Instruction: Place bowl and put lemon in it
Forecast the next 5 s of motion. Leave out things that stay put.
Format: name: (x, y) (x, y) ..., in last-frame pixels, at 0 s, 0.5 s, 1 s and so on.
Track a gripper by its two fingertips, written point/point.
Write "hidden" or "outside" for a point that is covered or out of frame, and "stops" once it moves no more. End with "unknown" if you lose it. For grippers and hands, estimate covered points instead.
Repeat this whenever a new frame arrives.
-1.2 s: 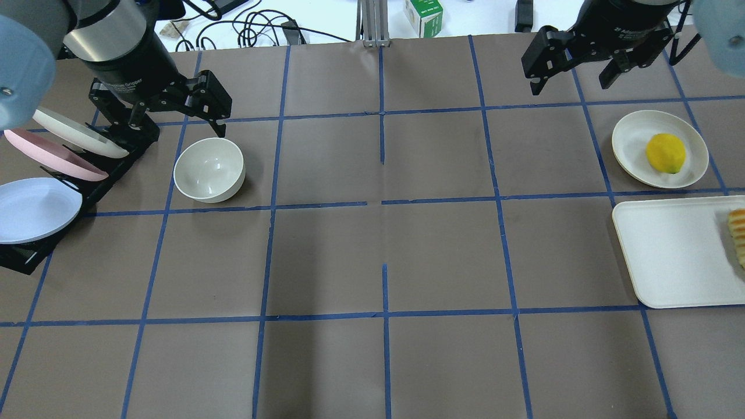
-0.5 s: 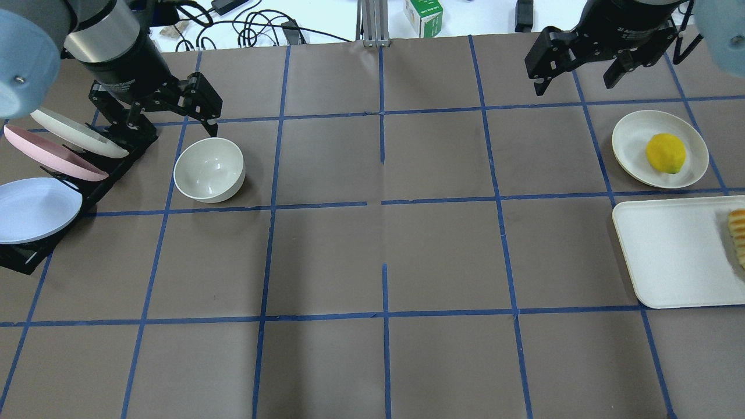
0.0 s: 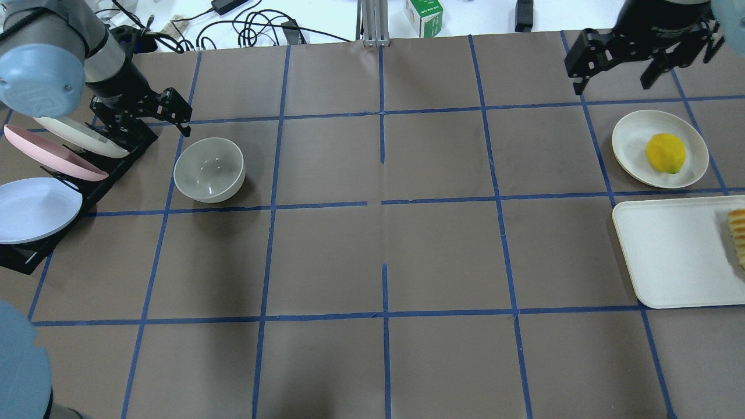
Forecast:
white bowl: (209, 170) (209, 170) (209, 170) (209, 165) (213, 164) (211, 164) (221, 160) (319, 156) (374, 174) (385, 179) (385, 181)
yellow lemon: (666, 152) (666, 152) (666, 152) (666, 152) (666, 152) (680, 138) (715, 111) (735, 102) (641, 104) (546, 117) (455, 132)
robot's left gripper: (144, 138)/(188, 134) (157, 161)/(195, 159) (169, 174)/(201, 172) (187, 174)/(191, 174) (186, 170)/(186, 170) (183, 170)/(183, 170) (200, 165)/(200, 165) (294, 166)/(294, 166) (349, 182)/(349, 182) (354, 191)/(354, 191) (318, 175)/(346, 171)
robot's right gripper: (580, 90)/(642, 86) (648, 107)/(701, 102) (655, 131)/(698, 124) (639, 152)/(677, 145) (645, 159)/(671, 154) (660, 142)/(686, 136) (711, 103)/(744, 96) (727, 102)/outside (620, 107)/(657, 106) (486, 116)/(522, 117) (415, 135)/(449, 139)

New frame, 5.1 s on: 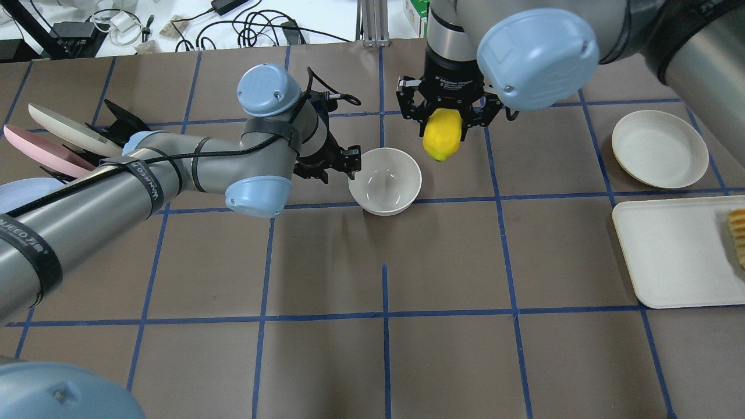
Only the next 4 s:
yellow lemon: (442, 134) (402, 155) (376, 171) (377, 178) (379, 181) stops
robot's left gripper: (310, 173)/(343, 168) (229, 154)/(276, 152) (183, 147)/(238, 148) (177, 145)/(233, 145) (166, 144)/(224, 145) stops
robot's right gripper: (412, 135)/(446, 140) (377, 152)/(407, 154) (361, 172)/(387, 172) (365, 179)/(390, 178) (361, 176)/(401, 175) (390, 159)/(443, 158) (456, 141)/(522, 141) (511, 117)/(577, 116) (518, 113)/(584, 114)

